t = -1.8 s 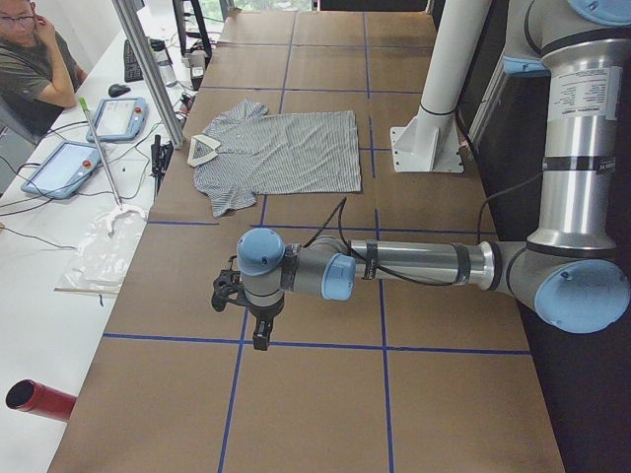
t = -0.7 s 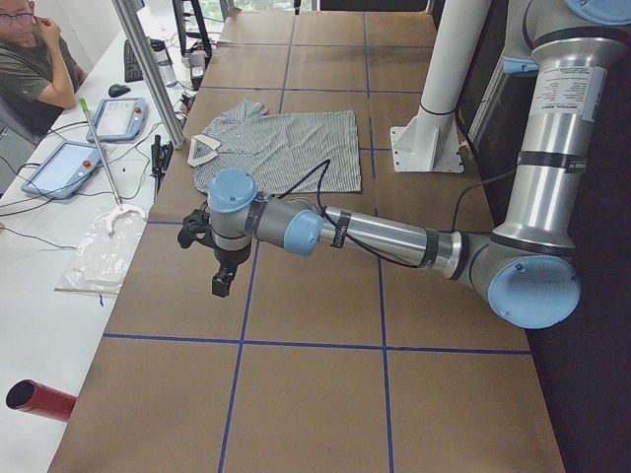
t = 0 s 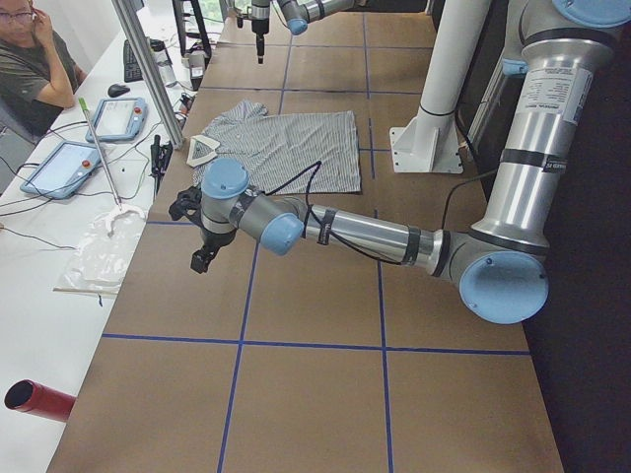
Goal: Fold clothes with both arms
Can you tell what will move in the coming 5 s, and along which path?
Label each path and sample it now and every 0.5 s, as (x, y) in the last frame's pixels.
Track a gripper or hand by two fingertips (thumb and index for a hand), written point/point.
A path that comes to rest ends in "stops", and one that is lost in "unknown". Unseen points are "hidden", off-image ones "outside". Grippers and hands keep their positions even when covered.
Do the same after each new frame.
robot's left gripper: (204, 269)/(225, 243) (202, 259)/(221, 234) (201, 258)/(220, 233) (201, 258)/(220, 233) (201, 258)/(220, 233) (200, 257)/(219, 231) (200, 257)/(219, 232) (200, 259)/(219, 234) (200, 262)/(219, 236) (200, 266)/(219, 240) (200, 267)/(219, 241)
robot's right gripper: (262, 67)/(261, 59) (254, 93)/(254, 84) (252, 102)/(252, 91) (251, 104)/(251, 95) (249, 106)/(249, 97) (248, 104)/(248, 102) (245, 102)/(245, 102) (252, 103)/(252, 103) (249, 116)/(249, 115) (242, 129)/(242, 129) (241, 133)/(241, 133)

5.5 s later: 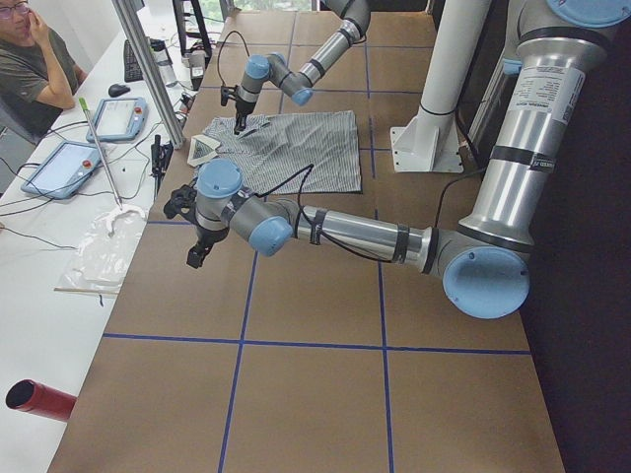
person's hand: (30, 26)/(28, 11) (29, 26)/(27, 12) (28, 26)/(26, 12) (28, 26)/(26, 12) (28, 26)/(26, 12) (28, 26)/(26, 12) (28, 26)/(26, 11) (28, 26)/(26, 11) (30, 29)/(29, 17) (39, 45)/(42, 41) (46, 59)/(53, 62)
robot's left gripper: (198, 264)/(218, 238) (195, 240)/(210, 215) (206, 210)/(213, 187) (211, 211)/(212, 190) (210, 217)/(209, 198) (207, 220)/(206, 201) (210, 220)/(210, 202) (212, 219)/(212, 202) (215, 219)/(214, 202) stops
robot's right gripper: (238, 135)/(237, 132) (240, 130)/(241, 118) (259, 102)/(261, 89) (272, 80)/(272, 68) (269, 67)/(269, 56) stops

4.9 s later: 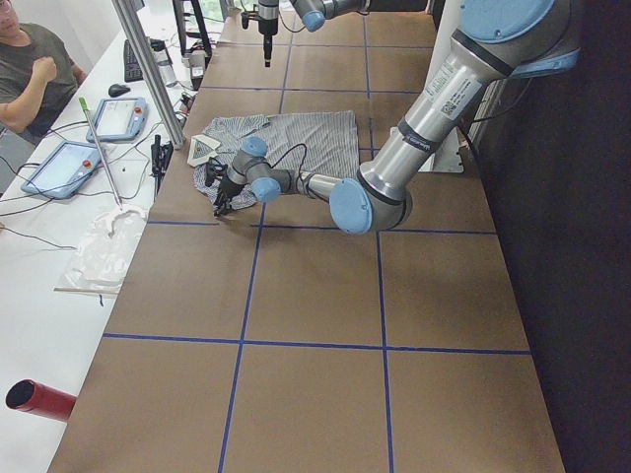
robot's left gripper: (218, 218)/(217, 205) (219, 208)/(219, 207) (221, 183)/(221, 182) (224, 165)/(223, 164) (225, 163)/(222, 156) (230, 162)/(226, 143) (249, 165)/(248, 146) (271, 163)/(271, 143) (279, 166)/(279, 146) stops
robot's right gripper: (269, 68)/(269, 58) (269, 69)/(269, 58) (268, 70)/(268, 60) (268, 71)/(268, 61) (268, 72)/(268, 62) (269, 73)/(268, 63) (288, 77)/(289, 67) (321, 98)/(321, 87) (345, 113)/(345, 102) (351, 120)/(351, 108) (352, 120)/(352, 109)

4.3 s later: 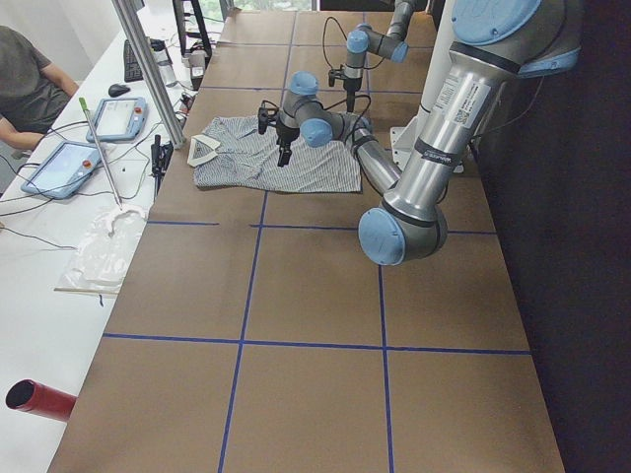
robot's left gripper: (280, 166)/(279, 146) (281, 165)/(280, 145) (281, 162)/(280, 142) (281, 162)/(281, 141) (282, 162)/(281, 142) (306, 174)/(300, 154) (357, 183)/(347, 166) (367, 189)/(356, 173) (366, 192)/(356, 178) (364, 192)/(357, 181) (361, 184)/(360, 184)

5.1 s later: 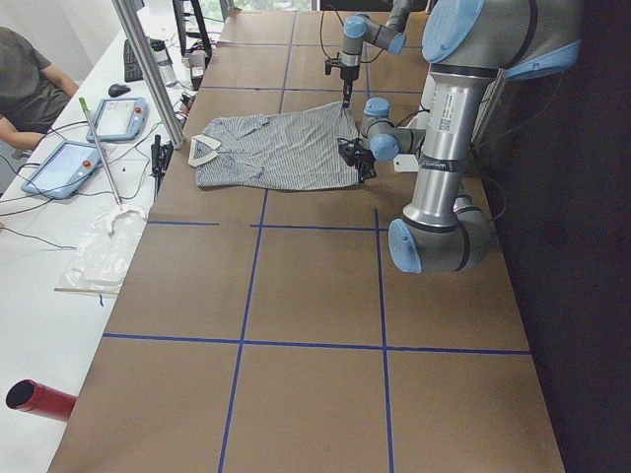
striped polo shirt: (280, 149) (293, 147) (306, 146) (305, 146) (294, 149) (283, 152) (275, 152) (272, 152) stops
robot's left gripper: (361, 183)/(360, 182) (367, 167)/(367, 166) (392, 158)/(392, 158) (386, 155)/(386, 154) (336, 158)/(336, 158) (289, 174)/(289, 174) (253, 181)/(253, 181) (243, 184)/(242, 184) (241, 184)/(241, 184) (243, 179)/(243, 179) (248, 183)/(243, 171)
robot's right gripper: (346, 108)/(346, 108) (356, 103)/(356, 103) (379, 98)/(380, 97) (360, 95)/(360, 95) (321, 94)/(321, 94) (288, 96)/(288, 96) (265, 103)/(265, 102) (251, 103)/(251, 103) (245, 102)/(245, 102) (247, 105)/(247, 105) (249, 108)/(251, 102)

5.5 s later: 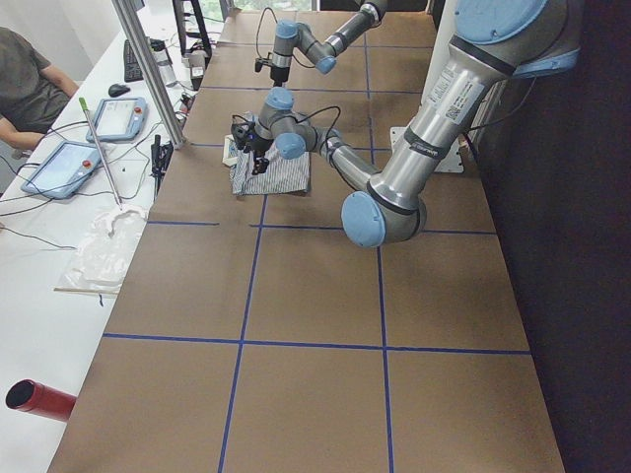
striped polo shirt: (270, 157) (270, 157) (270, 157) (277, 152) (290, 145) (302, 138) (317, 131) (331, 125) stops
robot's left gripper: (254, 175)/(247, 155) (256, 168)/(249, 148) (256, 166)/(249, 146) (257, 166)/(250, 146) (257, 165)/(250, 144) (257, 165)/(250, 144) (259, 161)/(252, 140) (302, 155)/(293, 136) (349, 164)/(338, 149) (351, 167)/(341, 156) (344, 160)/(343, 159)
robot's right gripper: (273, 111)/(276, 103) (298, 115)/(300, 106) (304, 120)/(306, 112) (303, 117)/(303, 116) (306, 114)/(306, 114) (345, 101)/(345, 101) (381, 92)/(381, 91) (372, 91)/(368, 86) (354, 87)/(351, 81) stops

